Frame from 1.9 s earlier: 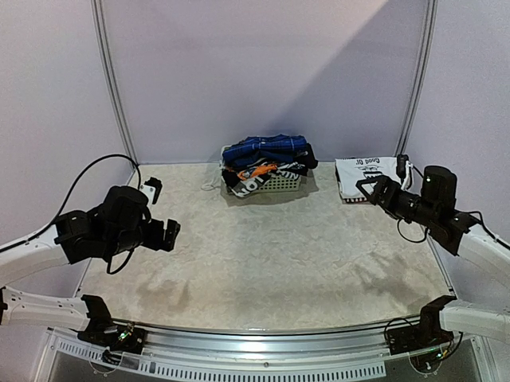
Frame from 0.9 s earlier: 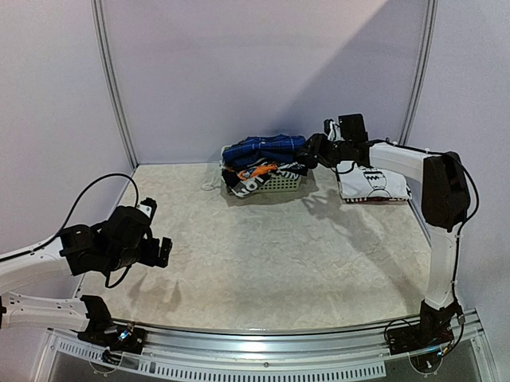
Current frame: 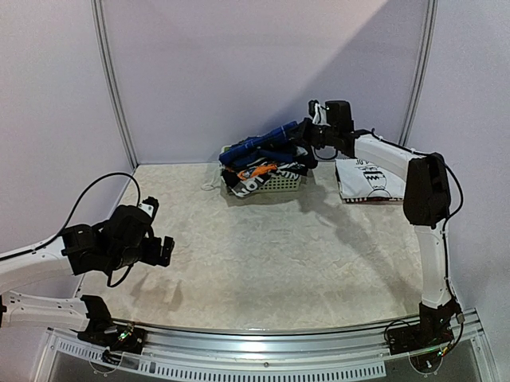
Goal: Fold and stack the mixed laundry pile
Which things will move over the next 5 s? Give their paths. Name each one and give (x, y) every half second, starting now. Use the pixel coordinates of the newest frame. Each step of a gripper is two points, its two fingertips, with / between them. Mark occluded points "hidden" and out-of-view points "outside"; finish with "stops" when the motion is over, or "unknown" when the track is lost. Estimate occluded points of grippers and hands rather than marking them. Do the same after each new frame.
blue plaid shirt: (261, 144) (261, 117) (250, 128) (242, 138) (240, 137) (222, 154) (193, 183) (204, 166) (227, 188) (247, 243) (250, 253)
robot's left gripper: (143, 236)/(174, 245) (162, 228)/(192, 238) (214, 188)/(240, 198) (223, 148)/(242, 145) (228, 132)/(228, 132) (217, 140)/(217, 140) (194, 111)/(194, 111) (205, 87)/(205, 87) (233, 108)/(233, 108) (278, 233)/(278, 233) (244, 200)/(273, 210)
robot's right gripper: (288, 132)/(288, 132) (259, 76)/(259, 76) (237, 85)/(237, 85) (230, 93)/(231, 93) (230, 98)/(231, 98) (230, 95)/(257, 104) (272, 92)/(304, 102) (269, 154)/(297, 138) (320, 157)/(350, 150) (322, 191)/(354, 184) (287, 248)/(313, 233)

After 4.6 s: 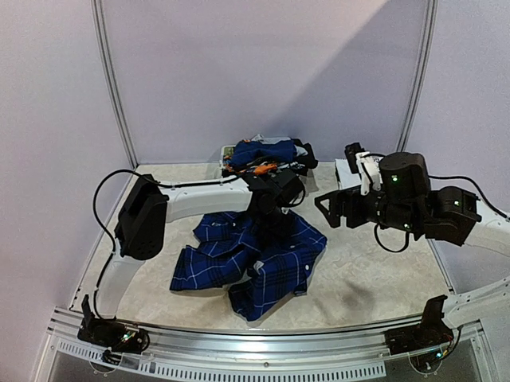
pale green basket of clothes: (264, 169) (264, 169) (264, 169) (264, 169) (263, 171) (234, 171) (196, 171) (174, 171) (173, 171) (171, 171) (161, 171)
robot's left gripper: (276, 228)/(281, 230) (231, 196)/(262, 205) (206, 176)/(226, 178) (214, 170)/(225, 171) (219, 169)/(220, 169) (201, 172)/(203, 172) (148, 174)/(149, 174) (122, 168)/(134, 166) (154, 134)/(171, 133) (227, 158)/(241, 161) (205, 173)/(218, 175)
robot's right gripper: (315, 201)/(345, 193) (286, 249)/(313, 233) (293, 242)/(323, 233) (300, 243)/(330, 235) (302, 242)/(332, 235) (301, 243)/(330, 235) (299, 244)/(328, 235) (301, 247)/(330, 237) (301, 247)/(329, 237) (303, 249)/(331, 240) (302, 251)/(330, 242)

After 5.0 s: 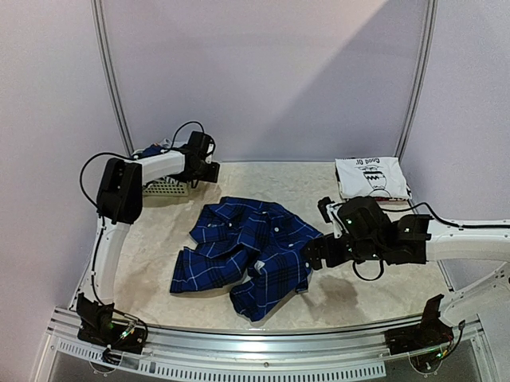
blue plaid shirt: (250, 253) (250, 253) (241, 251) (237, 251) (237, 251) (237, 251) (239, 246) (242, 238) (263, 228) (287, 231) (282, 260)
robot's left gripper: (202, 174)/(215, 176) (185, 176)/(200, 178) (167, 179)/(190, 181) (142, 222)/(167, 225) (141, 258)/(165, 257) (159, 270)/(178, 269) (172, 263)/(172, 263) (150, 206)/(150, 206) (123, 136)/(123, 136) (120, 94)/(120, 94) (183, 200)/(183, 200)
robot's right gripper: (301, 252)/(329, 243) (270, 271)/(296, 255) (228, 317)/(248, 292) (223, 308)/(247, 280) (202, 321)/(225, 294) (210, 314)/(228, 295) (226, 302)/(228, 300) (278, 245)/(278, 245) (370, 193)/(370, 193) (384, 190)/(385, 190) (351, 252)/(355, 251)

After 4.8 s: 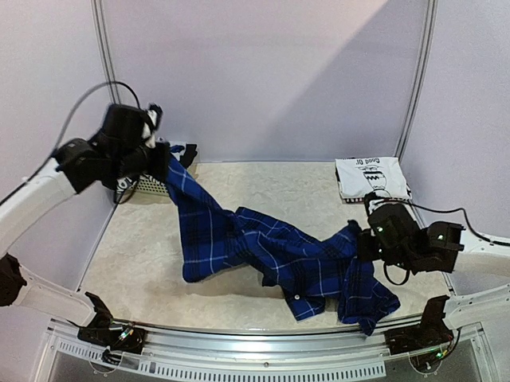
blue plaid shirt: (279, 256) (287, 267) (287, 267) (285, 252) (284, 236) (281, 233) (276, 250) (272, 267) (269, 270) (269, 250) (269, 245)
robot's left gripper: (168, 155)/(168, 155) (189, 209)/(189, 209) (190, 211)/(190, 211) (189, 213)/(189, 213) (171, 172)/(171, 172) (97, 75)/(97, 75) outside (169, 39)/(169, 39) (224, 155)/(224, 155) (218, 104)/(222, 107) (217, 145)/(234, 163)
robot's right gripper: (358, 236)/(359, 236) (332, 255)/(354, 255) (325, 239)/(349, 239) (336, 243)/(350, 242) (340, 221)/(341, 221) (364, 118)/(365, 118) (410, 46)/(410, 46) (352, 158)/(352, 158) (343, 196)/(344, 196) (342, 169)/(343, 169) (336, 169)/(357, 175)

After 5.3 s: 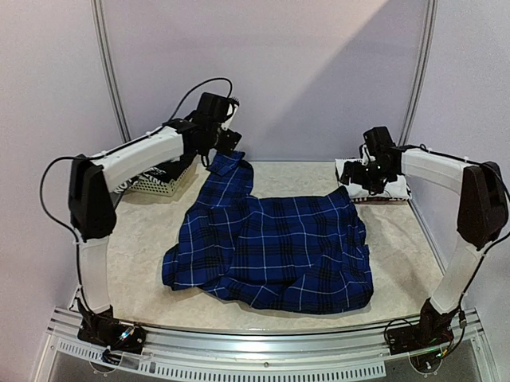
blue plaid shirt: (269, 245) (269, 245) (269, 245) (269, 245) (269, 245) (270, 241) (271, 234) stops
robot's left gripper: (204, 125)/(230, 140) (165, 225)/(194, 235) (153, 258)/(178, 259) (168, 255)/(176, 254) (173, 254)/(173, 254) (167, 209)/(167, 209) (164, 212)/(183, 212) (164, 211)/(195, 216) (223, 258)/(244, 281) (222, 275)/(242, 302) (216, 284)/(229, 302)
robot's right gripper: (340, 181)/(363, 187) (340, 223)/(365, 231) (342, 233)/(367, 242) (342, 236)/(367, 244) (355, 240)/(357, 240) (357, 206)/(357, 207) (349, 210)/(362, 212) (353, 210)/(382, 215) (352, 262)/(379, 265) (358, 273)/(380, 280) (364, 274)/(364, 274)

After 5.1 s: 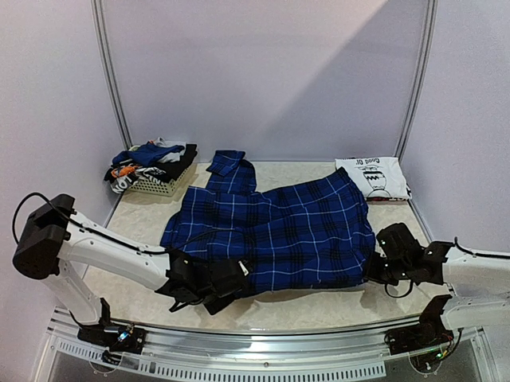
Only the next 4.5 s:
blue plaid shirt: (271, 232) (268, 223) (266, 217) (265, 214) (265, 214) (265, 214) (265, 214) (265, 213) (265, 213) (266, 220)
robot's left gripper: (219, 286)/(226, 296) (226, 264)/(226, 264) (217, 215)/(217, 215) (225, 205)/(243, 221) (280, 240)/(286, 262) (286, 246)/(285, 264) (295, 252)/(294, 261) (299, 254)/(299, 254) (283, 210)/(283, 210) (235, 166)/(235, 166)
robot's right gripper: (364, 270)/(364, 270) (367, 217)/(367, 217) (348, 187)/(348, 187) (342, 195)/(342, 195) (344, 193)/(344, 193) (346, 195)/(346, 195) (346, 195)/(346, 195) (346, 192)/(346, 192) (349, 190)/(349, 190) (372, 213)/(372, 213)

